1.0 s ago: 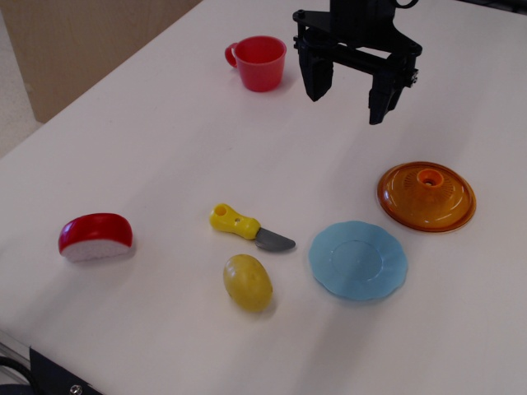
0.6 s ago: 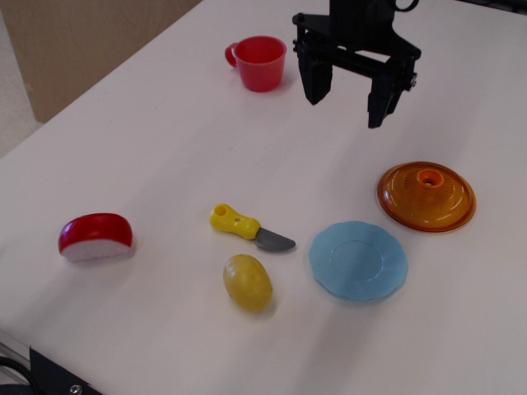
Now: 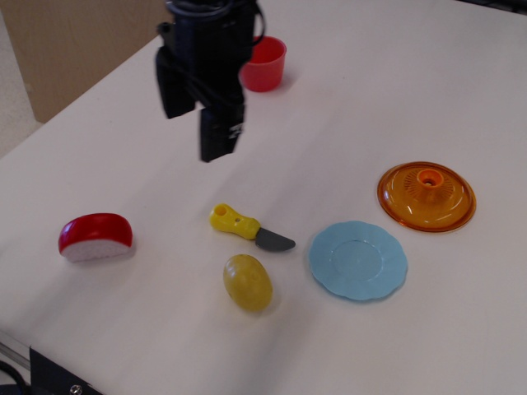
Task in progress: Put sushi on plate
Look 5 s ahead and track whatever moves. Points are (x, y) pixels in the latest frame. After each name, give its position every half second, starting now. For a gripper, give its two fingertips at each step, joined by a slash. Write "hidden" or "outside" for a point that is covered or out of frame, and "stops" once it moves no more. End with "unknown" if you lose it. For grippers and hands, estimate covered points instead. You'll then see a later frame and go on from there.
red and white toy sushi: (95, 237) (95, 237) (95, 239) (93, 241) (91, 242) (104, 220) (127, 162) (205, 199) (282, 238) (323, 242) (352, 246)
black robot gripper: (172, 117)/(208, 160) (109, 147)/(132, 194) (90, 219)/(107, 263) (97, 222)/(113, 267) (113, 233)/(126, 258) (126, 211)/(141, 235) (150, 152)/(168, 177) (230, 195)/(244, 220) (308, 237)/(318, 264) (346, 231)/(353, 260) (376, 214)/(385, 267)

